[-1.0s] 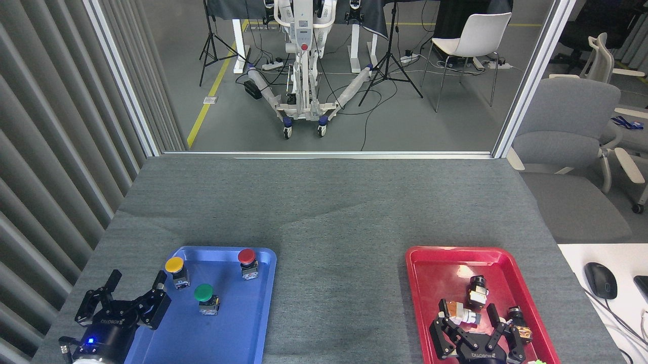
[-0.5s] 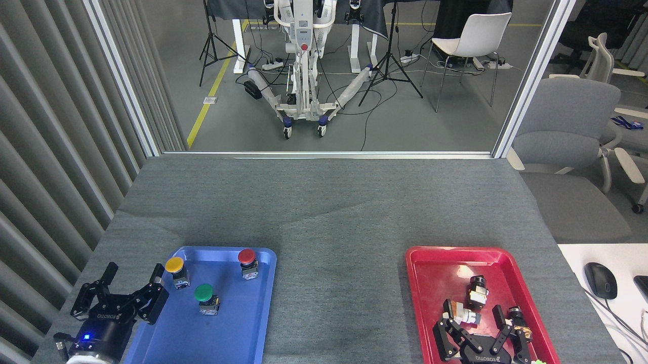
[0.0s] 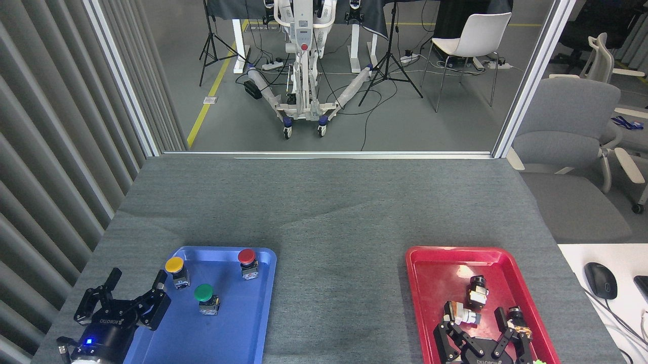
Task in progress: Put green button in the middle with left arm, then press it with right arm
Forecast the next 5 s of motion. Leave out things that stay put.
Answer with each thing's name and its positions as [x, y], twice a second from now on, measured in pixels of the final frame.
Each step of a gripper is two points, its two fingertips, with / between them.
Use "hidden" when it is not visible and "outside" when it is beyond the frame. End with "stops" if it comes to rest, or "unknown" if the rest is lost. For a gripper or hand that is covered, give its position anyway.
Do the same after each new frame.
green push button: [207, 299] [207, 299] [207, 299] [207, 299] [207, 299] [207, 299] [207, 299] [205, 299] [249, 288] [345, 282] [352, 289]
robot's left gripper: [119, 266]/[161, 267] [132, 272]/[172, 274] [133, 274]/[173, 277] [153, 287]/[192, 292] [169, 303]/[208, 310] [190, 304]/[225, 308] [196, 294]/[225, 296] [207, 290]/[216, 290] [256, 274]/[260, 276] [353, 271]/[357, 275] [358, 278]/[363, 281]
robot's right gripper: [496, 309]/[450, 304] [501, 298]/[454, 293] [503, 301]/[457, 297] [495, 299]/[447, 296] [493, 298]/[445, 295] [494, 298]/[446, 296] [490, 297]/[442, 294] [485, 297]/[437, 295] [484, 297]/[437, 295] [484, 299]/[436, 297] [480, 291]/[432, 289]

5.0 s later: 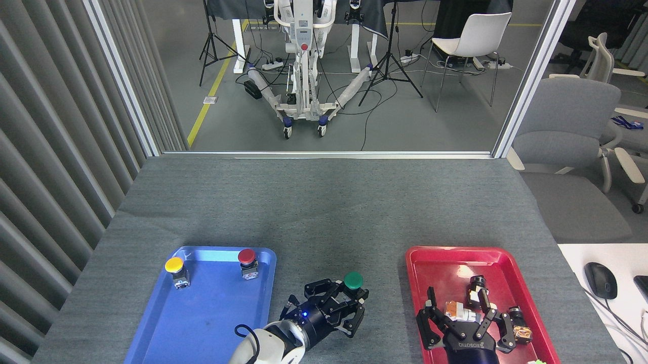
green push button: [352, 289] [357, 302] [362, 308] [362, 312] stops
robot's left gripper: [358, 279]/[363, 282] [359, 288]/[373, 300] [357, 291]/[386, 317] [353, 290]/[383, 316] [247, 283]/[284, 297] [151, 296]/[194, 298] [162, 260]/[203, 260] [148, 262]/[191, 263] [149, 283]/[191, 283] [149, 290]/[191, 290] [154, 288]/[196, 288]
robot's right gripper: [479, 291]/[432, 289] [473, 290]/[427, 288] [469, 287]/[423, 286] [468, 287]/[422, 286] [419, 276]/[407, 278] [377, 284]/[376, 284] [368, 302]/[366, 303] [380, 287]/[367, 289] [447, 278]/[401, 281] [467, 299]/[421, 299] [472, 302]/[426, 303]

